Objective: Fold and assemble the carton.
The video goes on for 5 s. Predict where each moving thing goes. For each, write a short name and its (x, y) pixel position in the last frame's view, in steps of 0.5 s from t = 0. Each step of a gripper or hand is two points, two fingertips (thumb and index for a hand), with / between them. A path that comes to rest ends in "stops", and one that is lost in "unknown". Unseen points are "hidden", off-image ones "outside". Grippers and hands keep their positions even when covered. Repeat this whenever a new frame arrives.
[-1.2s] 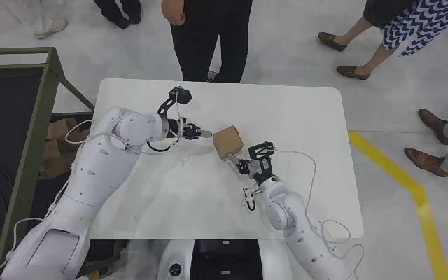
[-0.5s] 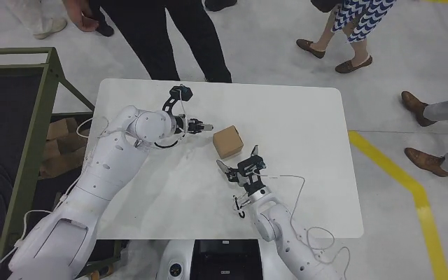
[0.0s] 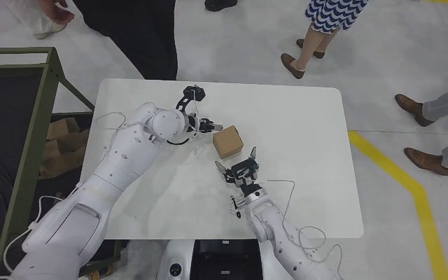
brown cardboard carton: (228, 142) (229, 143) (229, 143) (231, 143) (232, 143) (232, 142) (233, 140) (236, 135) (242, 124) (245, 116) (257, 91)
human hand: (74, 15)/(69, 22) (58, 2)/(54, 5) (45, 1)/(38, 4) outside outside outside outside outside outside outside outside
robot's left gripper: (193, 121)/(223, 129) (199, 121)/(228, 129) (201, 121)/(230, 130) (202, 122)/(231, 131) (202, 122)/(231, 131) (202, 121)/(231, 130) (197, 113)/(226, 120) (182, 99)/(214, 106) (163, 104)/(197, 114) (165, 105)/(198, 116) (154, 107)/(188, 116)
robot's right gripper: (213, 163)/(249, 147) (211, 158)/(246, 143) (212, 154)/(247, 140) (213, 151)/(248, 138) (214, 149)/(245, 138) (216, 148)/(244, 138) (216, 146)/(246, 136) (215, 144)/(249, 129) (219, 137)/(256, 111) (221, 132)/(259, 106) (238, 102)/(273, 75)

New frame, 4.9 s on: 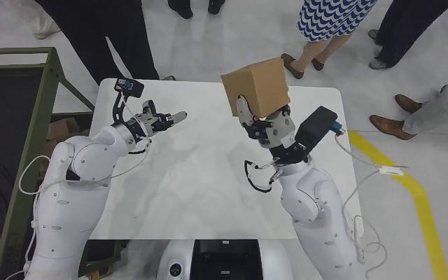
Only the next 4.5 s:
brown cardboard carton: (255, 88) (264, 103) (266, 125) (251, 135) (238, 143) (240, 143) (262, 137) (238, 152) (220, 163) (220, 164)
robot's right gripper: (232, 103)/(270, 78) (249, 127)/(274, 86) (268, 163)/(271, 102) (249, 170)/(263, 105) (208, 174)/(244, 115) (212, 167)/(250, 117) (236, 159)/(285, 106) (216, 174)/(250, 123) (205, 185)/(224, 146) (208, 180)/(226, 150)

